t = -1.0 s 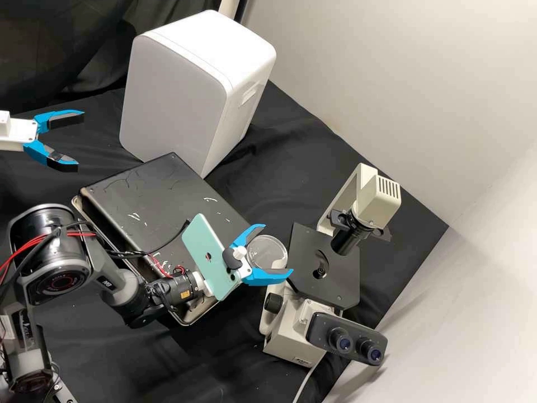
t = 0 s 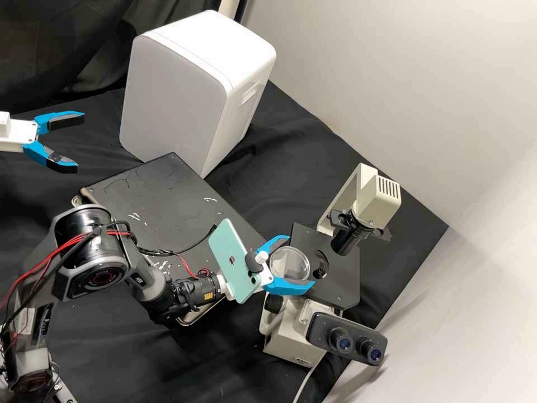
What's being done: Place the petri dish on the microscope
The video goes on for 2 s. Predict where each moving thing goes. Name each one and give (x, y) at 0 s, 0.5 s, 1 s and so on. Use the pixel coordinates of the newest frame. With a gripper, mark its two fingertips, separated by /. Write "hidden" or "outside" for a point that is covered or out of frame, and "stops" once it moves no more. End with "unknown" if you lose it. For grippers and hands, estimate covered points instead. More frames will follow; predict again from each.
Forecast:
clear petri dish: (289, 265) (296, 260) (301, 252) (305, 254) (308, 255)
right gripper: (289, 238)/(315, 282) (296, 231)/(322, 274) (300, 224)/(327, 266) (304, 226)/(330, 268) (307, 228)/(333, 269)

